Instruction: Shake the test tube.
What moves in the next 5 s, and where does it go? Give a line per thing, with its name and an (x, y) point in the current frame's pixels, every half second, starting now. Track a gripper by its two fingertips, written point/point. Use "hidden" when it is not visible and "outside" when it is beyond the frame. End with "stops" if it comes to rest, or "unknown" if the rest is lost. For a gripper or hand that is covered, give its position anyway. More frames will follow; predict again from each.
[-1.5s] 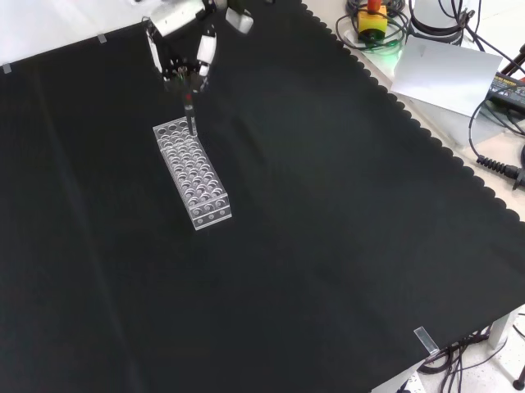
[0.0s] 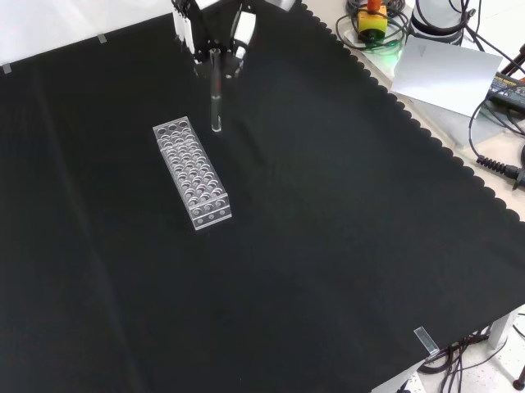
clear glass test tube: (216, 90) (206, 61) (195, 32) (185, 3) (198, 35) (211, 67) (214, 85) (196, 56) (185, 28) (187, 40) (203, 79)
black and white robot gripper: (208, 72)/(223, 73) outside outside outside outside outside (207, 68)/(221, 69) (189, 40)/(202, 41) (177, 14)/(190, 15) (180, 25)/(193, 26) (197, 63)/(211, 64)

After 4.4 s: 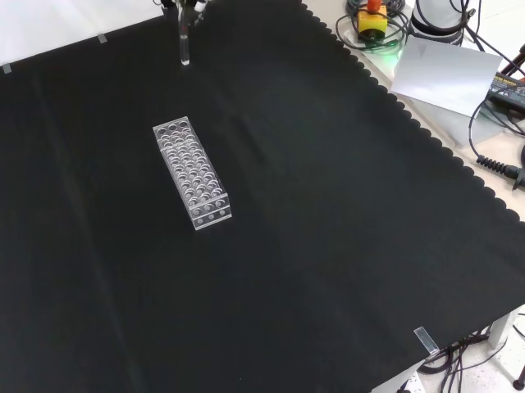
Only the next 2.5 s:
clear glass test tube: (183, 30) (202, 77) (210, 88) (197, 62) (185, 36) (177, 20)
black and white robot gripper: (176, 16)/(189, 17) (195, 61)/(209, 61) (203, 71)/(217, 72) (191, 47)/(204, 47) (178, 22)/(192, 23) (171, 7)/(184, 8)

